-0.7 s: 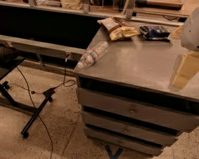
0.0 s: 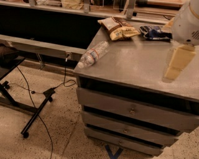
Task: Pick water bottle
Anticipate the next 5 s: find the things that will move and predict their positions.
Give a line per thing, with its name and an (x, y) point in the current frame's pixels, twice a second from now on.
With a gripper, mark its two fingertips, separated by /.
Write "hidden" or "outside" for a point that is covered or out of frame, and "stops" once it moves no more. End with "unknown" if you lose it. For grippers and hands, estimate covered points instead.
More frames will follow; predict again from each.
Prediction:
clear plastic water bottle: (94, 54) (94, 54) (94, 54) (94, 54) (94, 54) (94, 54) (94, 54) (93, 54) (88, 54) (93, 44) (97, 28)
robot gripper: (167, 81)/(161, 30) (154, 76)/(145, 26) (141, 71)/(128, 23) (130, 66)/(113, 22) (124, 61)/(104, 25) (119, 57)/(94, 29) (113, 57)/(87, 36) (106, 58)/(84, 42) (97, 57)/(86, 46) (100, 49)/(91, 37) (104, 36)/(97, 21)

